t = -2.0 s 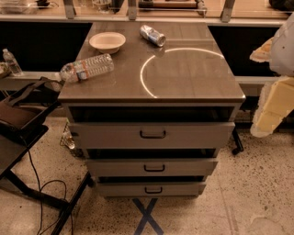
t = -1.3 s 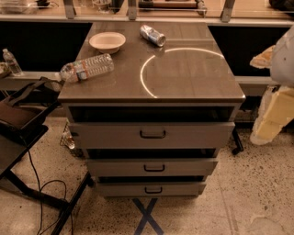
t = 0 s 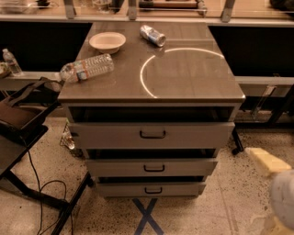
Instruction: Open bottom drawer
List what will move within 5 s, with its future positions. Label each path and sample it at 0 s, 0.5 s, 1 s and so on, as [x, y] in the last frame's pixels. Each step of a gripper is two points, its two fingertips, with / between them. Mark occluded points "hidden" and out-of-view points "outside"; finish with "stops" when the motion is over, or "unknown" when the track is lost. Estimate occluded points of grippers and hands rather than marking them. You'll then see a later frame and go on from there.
robot gripper with yellow fingers: [247, 150]/[258, 230] [235, 174]/[244, 233] [228, 181]/[235, 233] [205, 189]/[211, 233] [190, 192]/[196, 233] [182, 192]/[188, 233] [176, 189]/[181, 233] [174, 193]/[179, 233] [171, 196]/[175, 233] [168, 199]/[171, 233] [165, 203]/[167, 233]

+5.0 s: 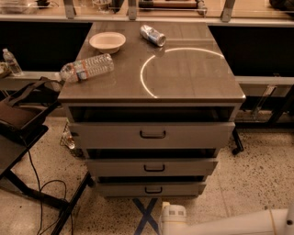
robot gripper with yellow fingers: [165, 203]/[167, 233] [167, 197]/[169, 233] [168, 194]/[170, 233] [166, 193]/[168, 233] [165, 191]/[167, 231] [164, 190]/[166, 228] [161, 192]/[163, 230] [156, 193]/[160, 230] [153, 191]/[158, 228] [152, 194]/[155, 210] [152, 197]/[153, 202]

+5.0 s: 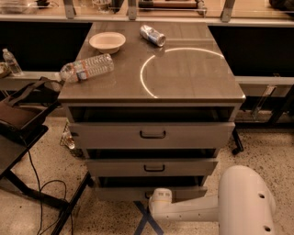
grey drawer with black handle: [152, 189] [152, 191] [152, 194] stops
robot gripper with yellow fingers: [152, 197]/[153, 202] [153, 203]/[154, 206] [154, 207]/[155, 211] [157, 210]/[158, 213] [159, 211]/[160, 214] stops

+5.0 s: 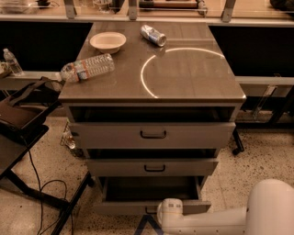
robot gripper with yellow fingers: [159, 211]/[160, 214] [159, 211]/[160, 214] [159, 211]/[160, 214] [159, 211]/[160, 214] [159, 211]/[160, 214] [161, 212]/[162, 215] [162, 212]/[163, 215] [165, 210]/[166, 214] [169, 209]/[170, 212] [173, 201]/[174, 204] [177, 191]/[178, 195]

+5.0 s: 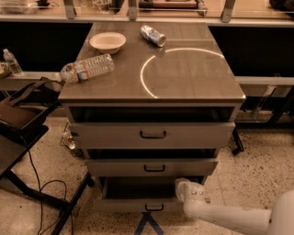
grey drawer with black handle: [152, 194] [152, 194] [152, 194] [152, 198] [152, 207] [152, 208] [152, 213] stops
robot gripper with yellow fingers: [177, 191]/[178, 195] [178, 190]/[178, 194] [180, 193]/[181, 196] [181, 201]/[182, 204] [184, 214]/[185, 218] [186, 220]/[187, 223] [193, 233]/[194, 233] outside outside outside outside

